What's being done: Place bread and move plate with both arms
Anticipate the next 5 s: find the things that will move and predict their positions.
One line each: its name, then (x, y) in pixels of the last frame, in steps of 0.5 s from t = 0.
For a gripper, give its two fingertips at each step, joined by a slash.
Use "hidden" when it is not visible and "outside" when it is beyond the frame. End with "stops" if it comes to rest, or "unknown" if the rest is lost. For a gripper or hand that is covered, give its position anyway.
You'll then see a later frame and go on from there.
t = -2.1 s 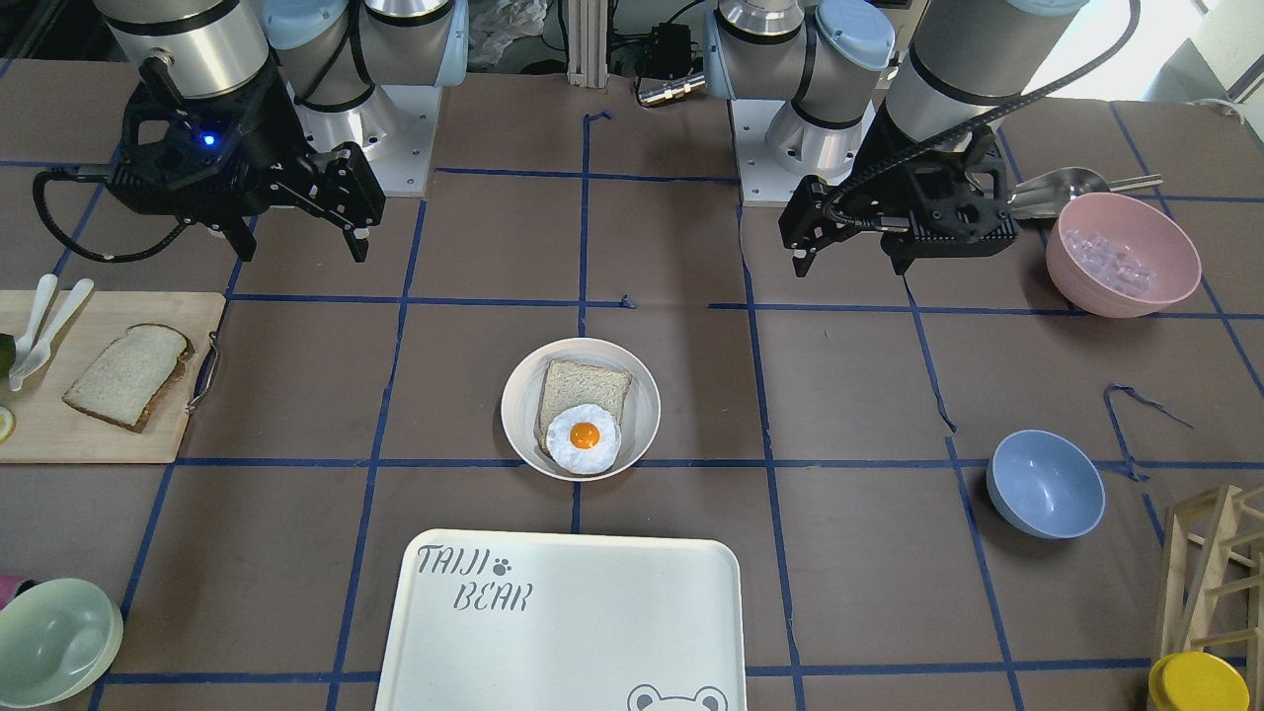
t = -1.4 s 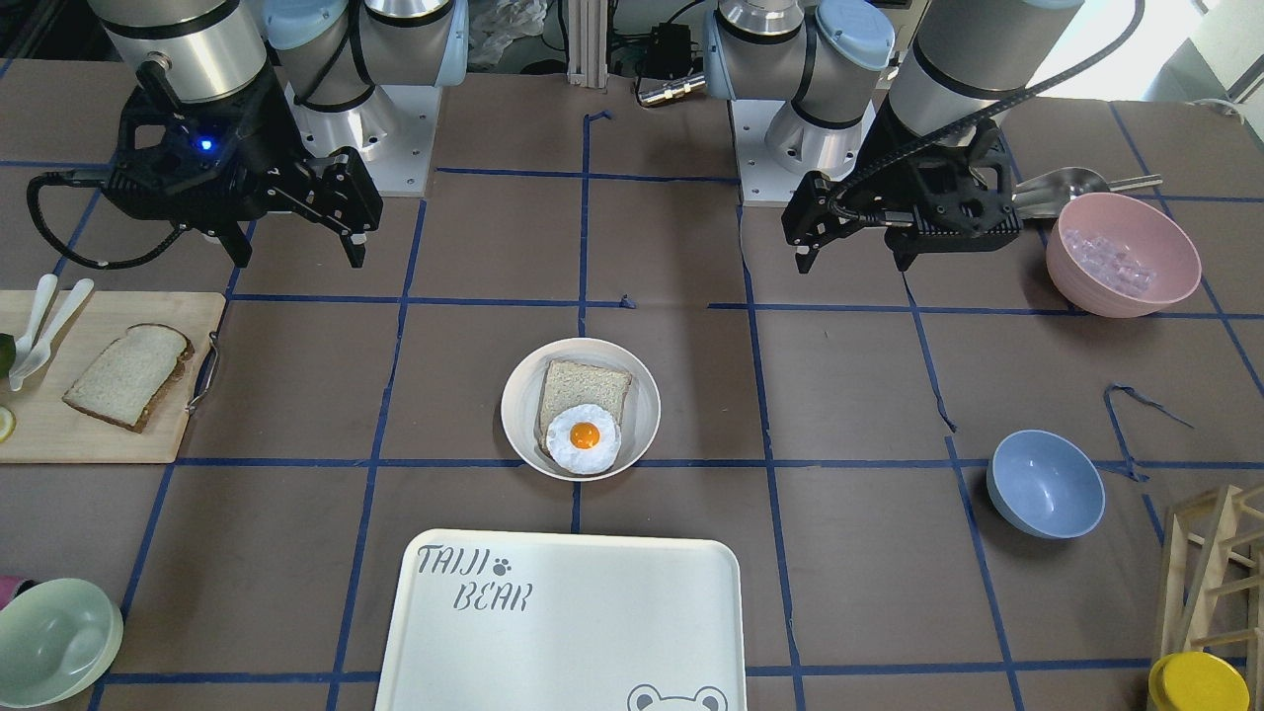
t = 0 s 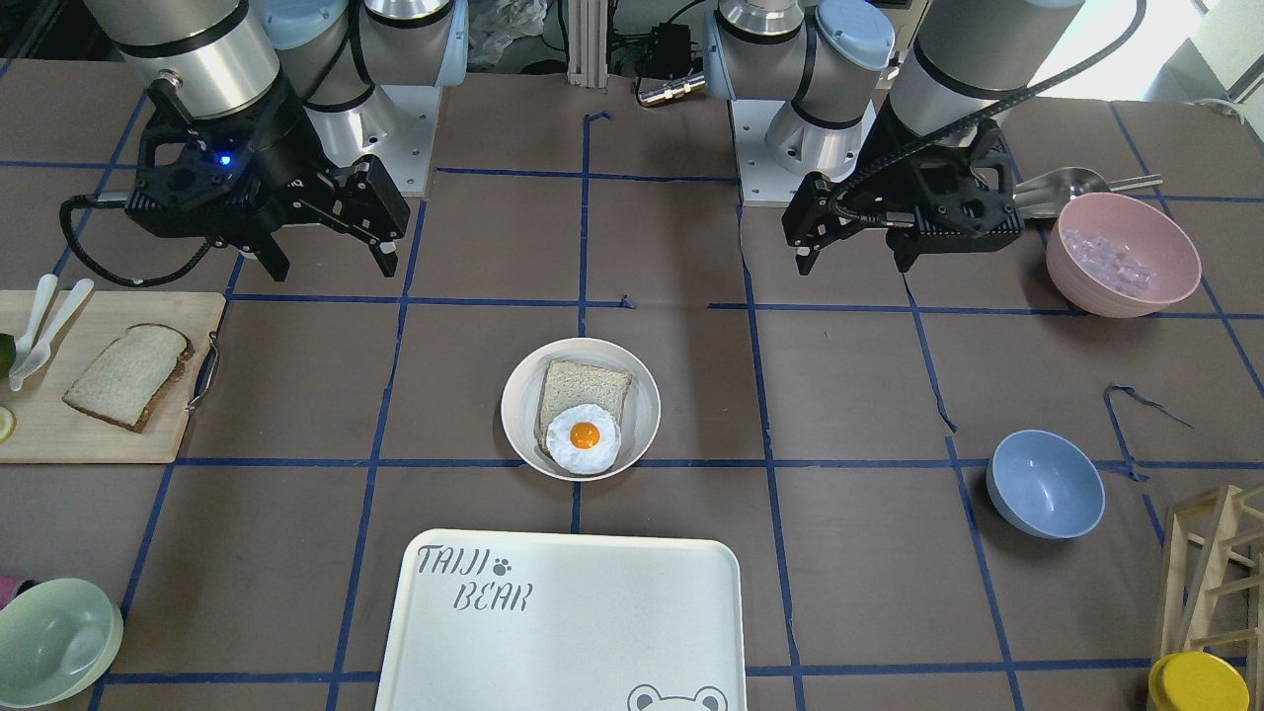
plain bread slice: (128, 375) (128, 375) (128, 375) (128, 375) (128, 375) (128, 375) (128, 375) (128, 375) (134, 378) (144, 384) (153, 389)
robot's right gripper: (385, 266)/(287, 270) (362, 269)/(263, 266) (263, 294)/(171, 272) (185, 356)/(101, 328) (181, 404)/(101, 379) (182, 396)/(113, 372) (185, 379)/(135, 360) (179, 374)/(147, 363) (174, 362)/(168, 360) (163, 357)/(157, 355) (153, 342)/(148, 341)

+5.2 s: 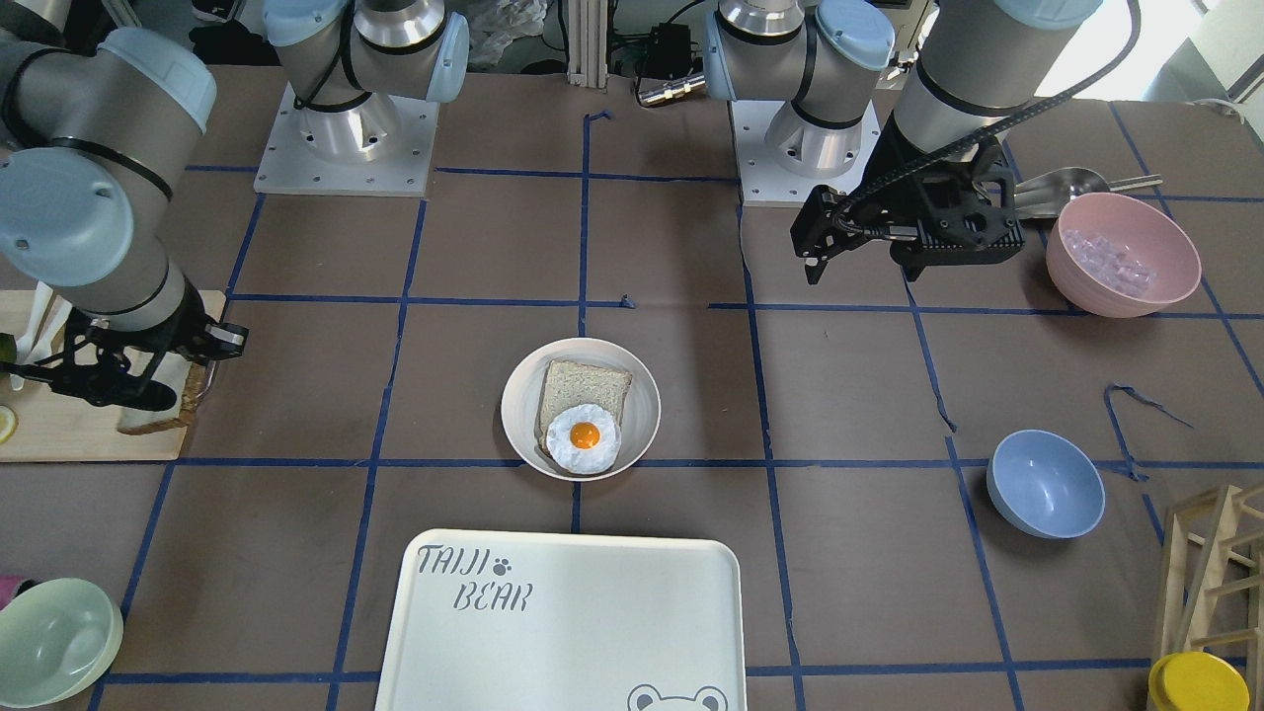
plain bread slice: (158, 391) (352, 393) (543, 395) (556, 402) (569, 409) (581, 416) stops
robot's left gripper: (902, 275)/(813, 278) (902, 276)/(813, 278) (907, 275)/(818, 279) (910, 276)/(821, 280) (907, 282)/(819, 285) (905, 287)/(817, 290) (909, 300)/(824, 306) (854, 352)/(777, 361) (762, 405)/(692, 405) (705, 430)/(653, 426) (683, 434)/(640, 429)
robot's right gripper: (208, 351)/(203, 350) (447, 349)/(442, 348) (581, 359)/(577, 358) (609, 368)/(605, 367) (610, 374)/(606, 373) (618, 402)/(570, 395) (493, 402)/(409, 400) (438, 306)/(341, 308) (400, 278)/(296, 277) (415, 270)/(313, 275) (404, 270)/(302, 275)

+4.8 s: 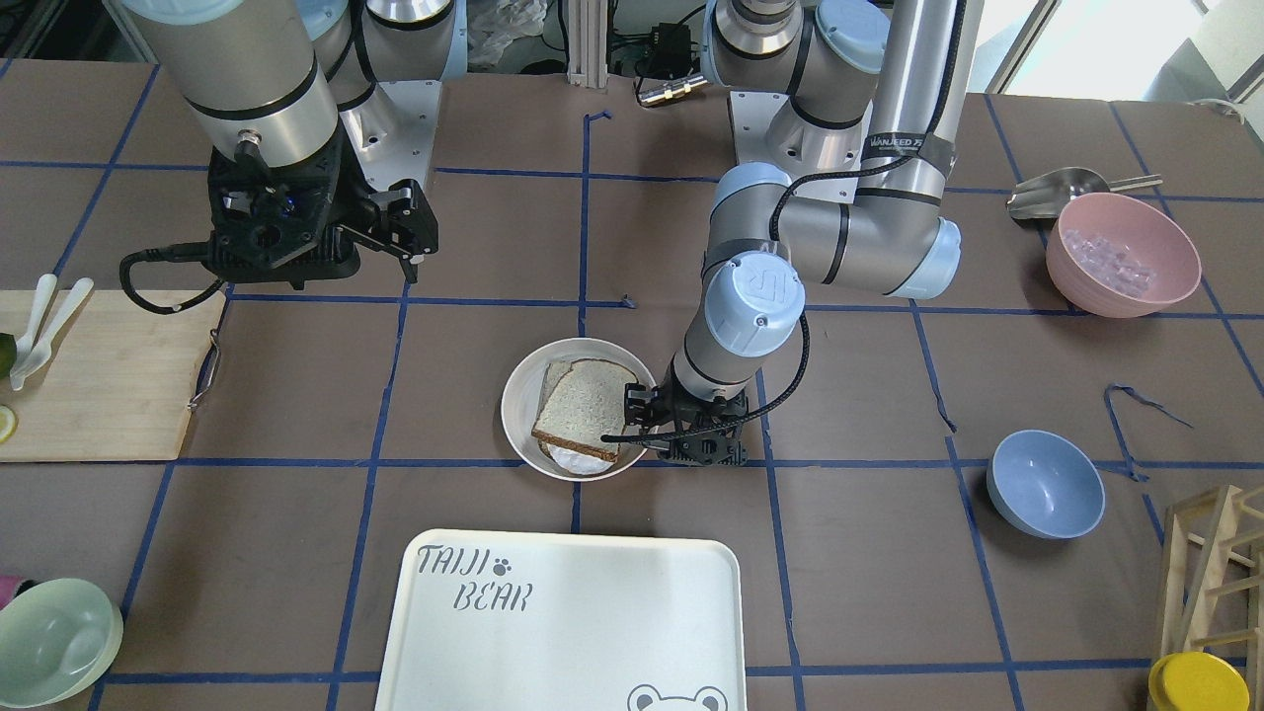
plain bread slice: (587, 409) (587, 409) (586, 416) (585, 427) (589, 452) (590, 484) (576, 553) (562, 621) (557, 647) stops
round white plate: (581, 409) (581, 409) (581, 416) (582, 427) (589, 454) (592, 488) (581, 552) (569, 616) (565, 640) stops
bread slice topped with egg: (583, 405) (583, 405) (582, 412) (582, 423) (586, 449) (588, 482) (577, 546) (565, 610) (561, 634) stops
fried egg: (583, 438) (583, 438) (586, 448) (590, 461) (599, 490) (605, 525) (595, 589) (586, 654) (583, 678) stops
robot's left gripper: (690, 434)/(644, 430) (673, 430)/(634, 424) (656, 427)/(653, 427) (662, 428)/(660, 427) (667, 425)/(664, 425) (687, 490)/(684, 490) (674, 603)/(671, 602) (660, 644)/(657, 643) (676, 643)/(642, 641) (778, 586)/(695, 587) (866, 458)/(774, 462)
robot's right gripper: (408, 271)/(306, 276) (400, 270)/(297, 274) (373, 271)/(266, 272) (358, 272)/(251, 271) (354, 276)/(247, 274) (351, 286)/(242, 284) stops

